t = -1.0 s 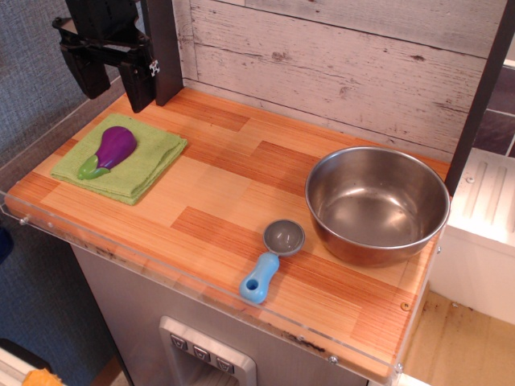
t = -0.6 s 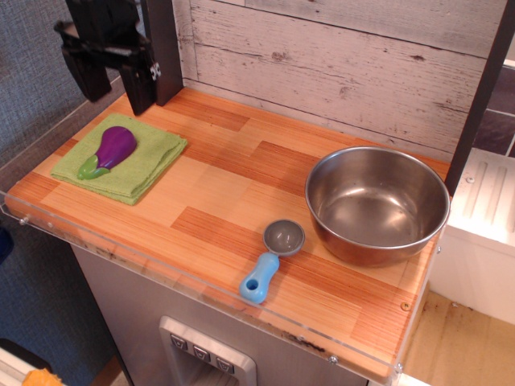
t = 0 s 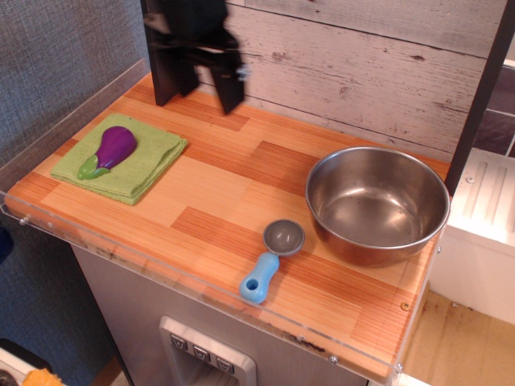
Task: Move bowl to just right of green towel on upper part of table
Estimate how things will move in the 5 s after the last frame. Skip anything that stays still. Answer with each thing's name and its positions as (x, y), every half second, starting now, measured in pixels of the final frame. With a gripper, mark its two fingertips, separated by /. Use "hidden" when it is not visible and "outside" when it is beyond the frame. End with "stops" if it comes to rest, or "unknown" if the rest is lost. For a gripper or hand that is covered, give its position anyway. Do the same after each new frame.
steel bowl: (377, 206) (377, 206) (377, 206) (378, 212) (405, 198) (357, 143) (279, 101) (243, 113) (237, 129) stops
black gripper: (188, 93)/(231, 110) (268, 124)/(311, 148) (291, 158)/(326, 182) (308, 184)/(325, 194) (333, 173)/(346, 179) (290, 125)/(303, 130) (221, 88)/(233, 92) (190, 100)/(201, 105) (185, 115)/(196, 120) (182, 111)/(200, 117) (169, 84)/(208, 94)

